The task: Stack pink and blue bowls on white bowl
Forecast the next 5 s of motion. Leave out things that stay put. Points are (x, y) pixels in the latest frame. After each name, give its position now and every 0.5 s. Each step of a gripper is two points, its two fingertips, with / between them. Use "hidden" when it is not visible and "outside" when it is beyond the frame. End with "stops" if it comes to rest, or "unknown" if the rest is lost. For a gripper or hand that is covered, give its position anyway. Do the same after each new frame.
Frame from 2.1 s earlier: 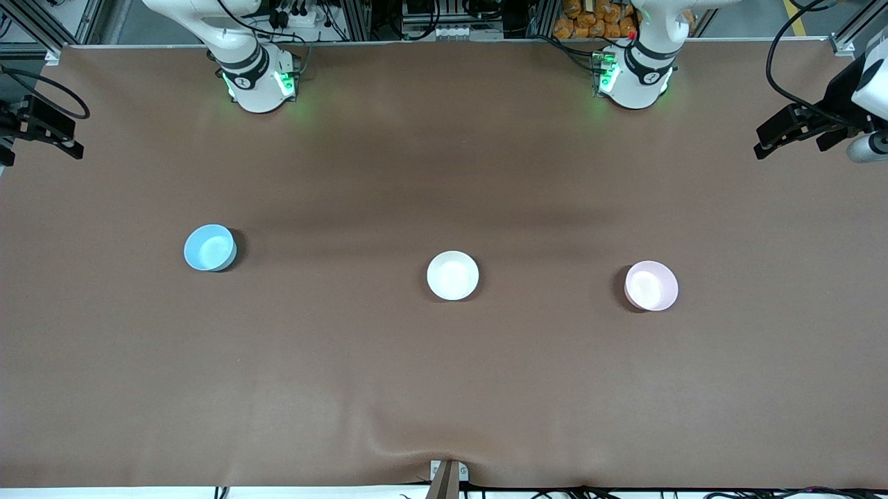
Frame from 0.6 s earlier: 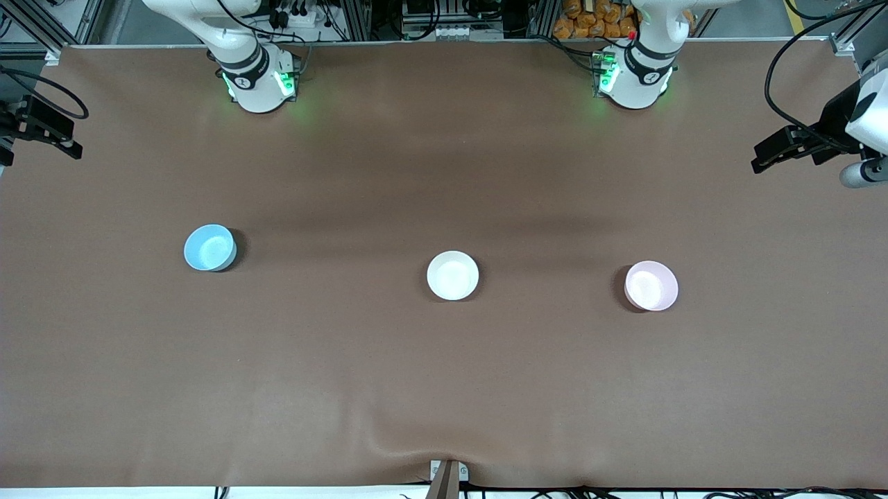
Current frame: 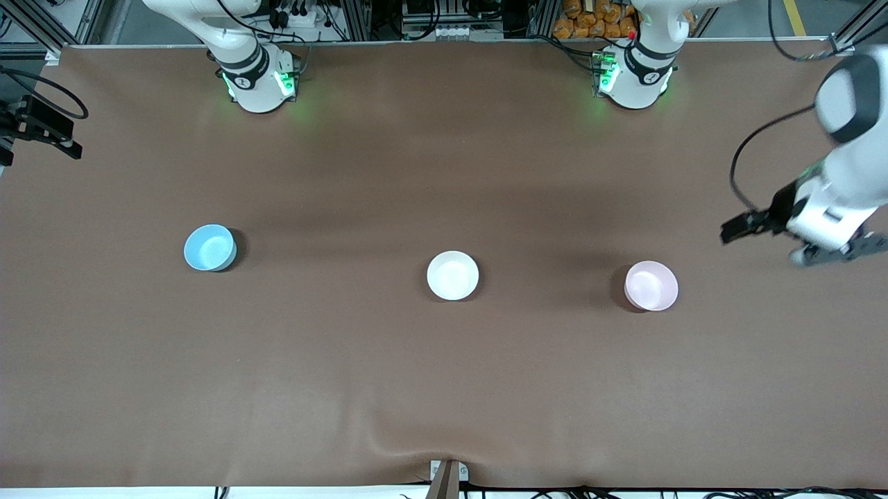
pink bowl: (651, 286) (651, 286) (651, 286) (649, 287) (624, 289) (551, 278) (513, 274) (476, 271) (455, 270) stops
robot's left gripper: (726, 238)/(772, 229) (684, 283)/(723, 278) (665, 291)/(696, 287) (669, 289)/(675, 288) (649, 290)/(651, 290) (562, 277)/(563, 277) (484, 261)/(485, 261) (476, 266)/(477, 266) (477, 266)/(479, 266) (464, 266)/(485, 265) (506, 269)/(547, 264)

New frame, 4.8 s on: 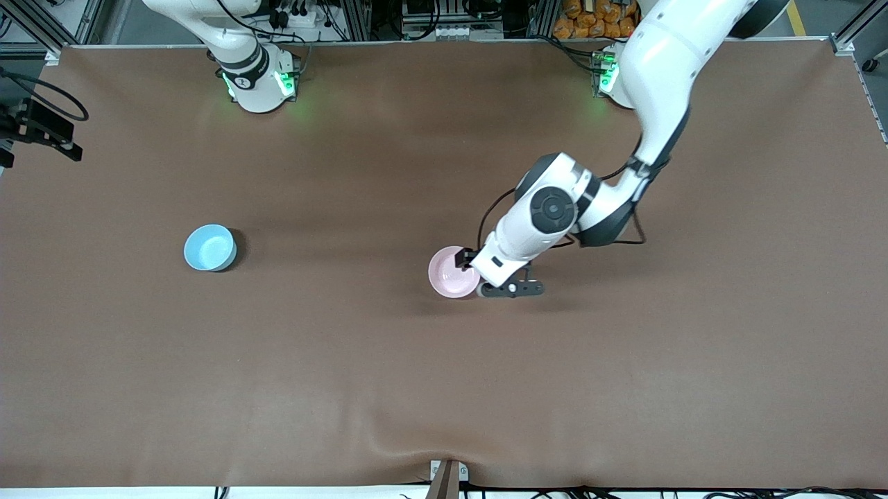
blue bowl: (209, 248) (209, 248) (209, 248) (209, 248) (209, 248) (209, 248) (209, 249) (211, 250) (217, 250) (273, 267) (347, 281)
robot's left gripper: (465, 267)/(501, 266) (589, 263)/(633, 253) (714, 226)/(766, 215) (742, 198)/(797, 187) (757, 185)/(812, 175) stops
robot's right gripper: (16, 163)/(79, 157) (24, 190)/(82, 186) (62, 220)/(110, 220) (114, 241)/(152, 241) (147, 250)/(181, 247) (162, 255)/(185, 252) (173, 253)/(187, 251) (182, 252)/(183, 252) (195, 250)/(196, 250) (247, 263)/(247, 263) (323, 271)/(324, 271)

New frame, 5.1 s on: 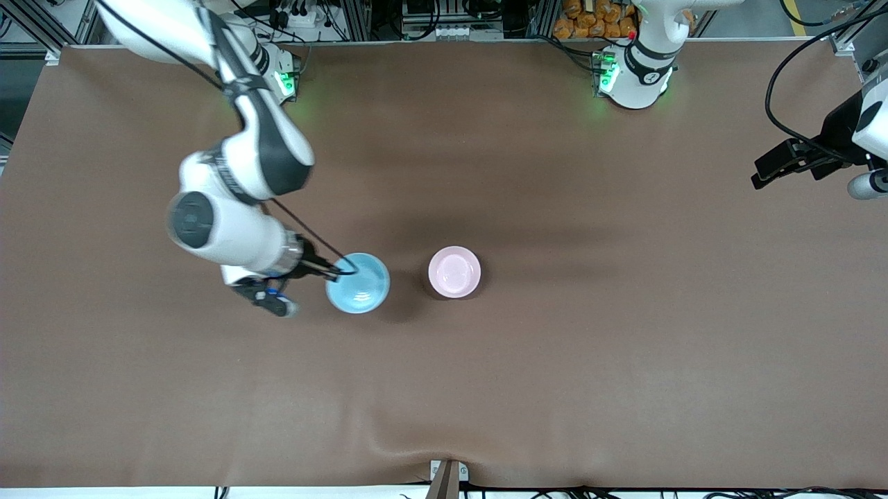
blue bowl: (357, 283) (417, 270) (444, 267) (451, 269) stops
robot's right gripper: (334, 271)/(335, 271) (399, 254)/(399, 255) (426, 253)/(427, 253) (436, 254)/(436, 255) (434, 258)/(434, 258) (425, 253)/(443, 267) (374, 282)/(405, 308) (252, 308)/(290, 327) (125, 292)/(172, 305) (61, 207)/(116, 216) (74, 160)/(130, 168)

